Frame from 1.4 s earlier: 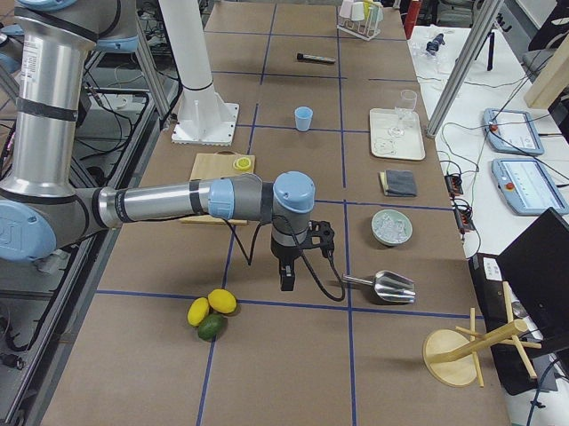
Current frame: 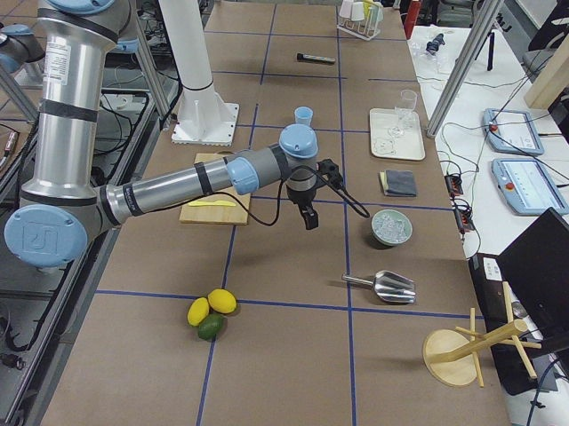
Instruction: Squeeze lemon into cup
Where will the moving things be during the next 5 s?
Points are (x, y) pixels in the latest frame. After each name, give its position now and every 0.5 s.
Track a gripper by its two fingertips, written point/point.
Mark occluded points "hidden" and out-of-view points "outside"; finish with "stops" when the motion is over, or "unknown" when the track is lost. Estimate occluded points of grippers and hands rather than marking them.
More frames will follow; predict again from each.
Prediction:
robot's right gripper: (297, 206)/(309, 230) (280, 166)/(289, 186) (265, 144)/(271, 162) (246, 144)/(253, 159) (241, 145)/(248, 159) (240, 150)/(247, 164) (240, 157)/(247, 171) (240, 160)/(247, 174) stops

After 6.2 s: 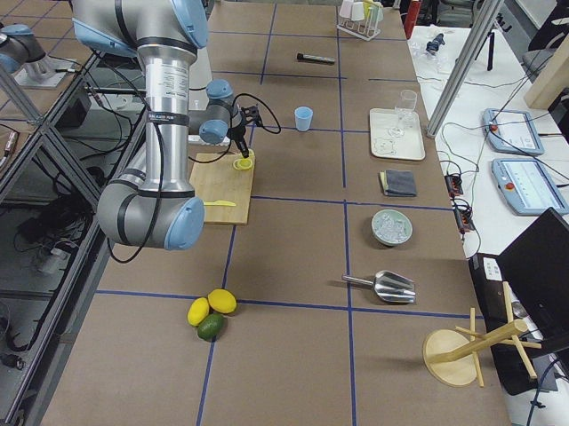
yellow lemon slice: (249, 154) (257, 142) (265, 130) (277, 117) (300, 102) hidden hidden hidden hidden hidden hidden
robot's right gripper: (244, 154)/(246, 159) (251, 150)/(253, 155) (262, 128)/(263, 133) (281, 110)/(283, 114) (299, 102)/(300, 106) (301, 105)/(302, 109) (300, 104)/(303, 111) (300, 100)/(304, 112) (313, 109)/(318, 123) (327, 161)/(336, 178) (319, 228)/(323, 252)

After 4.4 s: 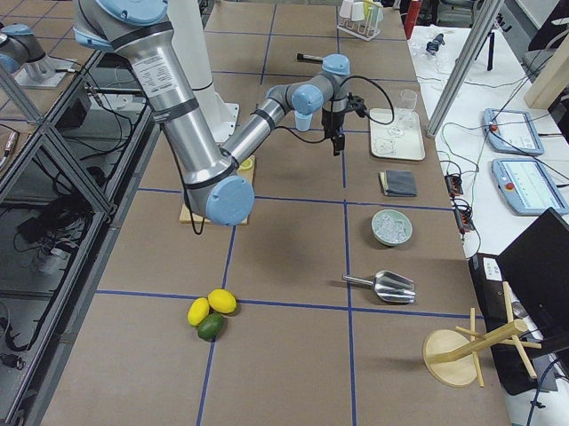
metal muddler with black tip: (316, 59) (316, 59) (316, 59) (316, 59) (316, 59) (316, 59) (316, 59) (317, 57) (321, 54) (325, 50) (327, 49)
robot's left gripper: outside outside outside (332, 1)/(327, 8) (333, 23)/(331, 28) (334, 44)/(331, 50) (329, 54)/(327, 60) (327, 58)/(325, 64) (326, 60)/(325, 63) (330, 57)/(328, 59) (341, 46)/(337, 49)
robot's right gripper: (328, 149)/(336, 165) (321, 219)/(326, 242) (307, 267)/(308, 297) (299, 279)/(300, 311) (296, 282)/(297, 314) stops

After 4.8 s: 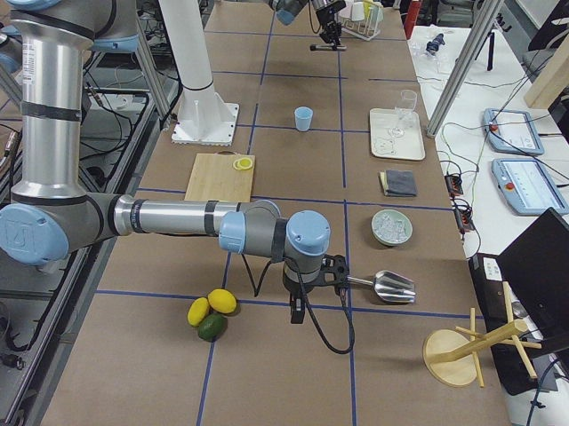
metal muddler with black tip: (328, 48) (325, 50) (322, 52) (318, 60) (315, 74) (311, 89) (309, 97) (308, 99) (307, 101) (309, 96) (311, 91)
robot's left gripper: (338, 50)/(335, 52) (345, 39)/(340, 41) (335, 43)/(329, 44) (323, 52)/(317, 53) (321, 72)/(315, 73) (317, 84)/(311, 86) (316, 92)/(310, 94) (314, 99)/(308, 101) (313, 93)/(307, 95) (316, 82)/(310, 84) (320, 85)/(315, 87)
robot's right gripper: (295, 284)/(295, 317) (294, 286)/(294, 318) (293, 289)/(293, 322) (294, 290)/(294, 323) (292, 293)/(291, 326) (291, 295)/(290, 328) stops

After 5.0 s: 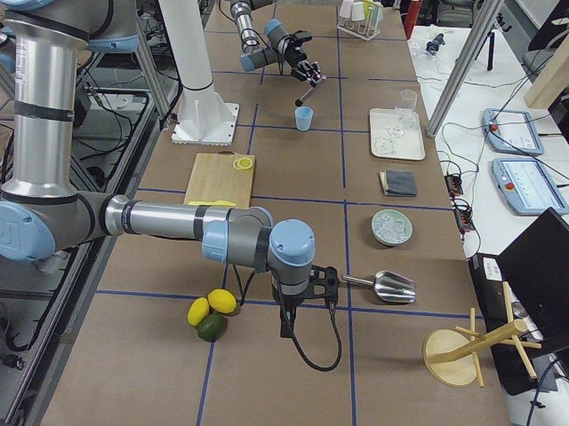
metal muddler with black tip: (310, 91) (314, 91) (316, 78) (318, 63) (318, 55) (315, 58) (311, 60) stops
robot's left gripper: (320, 84)/(315, 86) (327, 89)/(323, 91) (332, 78)/(331, 81) (333, 58)/(332, 62) (324, 53)/(323, 57) (320, 58)/(320, 61) (321, 62)/(321, 65) (322, 59)/(321, 66) (323, 47)/(321, 57) (335, 5)/(329, 16) outside

